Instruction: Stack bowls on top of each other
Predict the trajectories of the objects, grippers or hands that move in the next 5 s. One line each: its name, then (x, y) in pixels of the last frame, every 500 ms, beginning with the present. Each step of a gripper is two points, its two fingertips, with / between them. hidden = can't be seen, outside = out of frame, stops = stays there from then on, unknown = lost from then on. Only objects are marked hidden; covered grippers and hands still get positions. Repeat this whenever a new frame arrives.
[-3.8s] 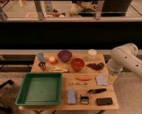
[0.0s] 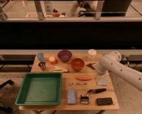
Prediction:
red bowl: (78, 65) (78, 65) (78, 65) (78, 65) (78, 65) (78, 65) (77, 64) (75, 62) (74, 60) (73, 57) (71, 54)
robot's right gripper: (97, 80)/(92, 65) (93, 78)/(89, 64) (91, 77)/(86, 64) (80, 76)/(75, 62) (77, 75)/(72, 62) (81, 73)/(77, 61) (79, 71)/(76, 62) (76, 68)/(75, 66) (77, 65)/(76, 64) (76, 63)/(76, 61) (73, 59)/(73, 57)

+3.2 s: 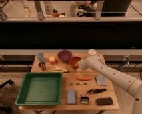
red bowl: (76, 63) (74, 62) (73, 59) (72, 55) (69, 53) (66, 51) (62, 49) (61, 50) (61, 51) (61, 52) (62, 52)
robot's right gripper: (77, 69)/(75, 64) (76, 67)/(75, 65) (77, 64)/(77, 62) (75, 61)/(74, 60) (72, 57)/(72, 55) (67, 55)/(67, 54) (64, 55)/(64, 54) (63, 56)/(62, 55) (62, 57)/(62, 55) (63, 57)/(63, 56) (64, 57)/(63, 56)

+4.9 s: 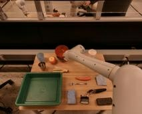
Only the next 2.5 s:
red bowl: (62, 52) (62, 52) (62, 54) (62, 56) stops
robot's right gripper: (64, 57)/(63, 56) (64, 58)/(62, 54) (65, 62)/(60, 50) (64, 62)/(59, 51) (64, 62)/(59, 50) (65, 62)/(60, 50)

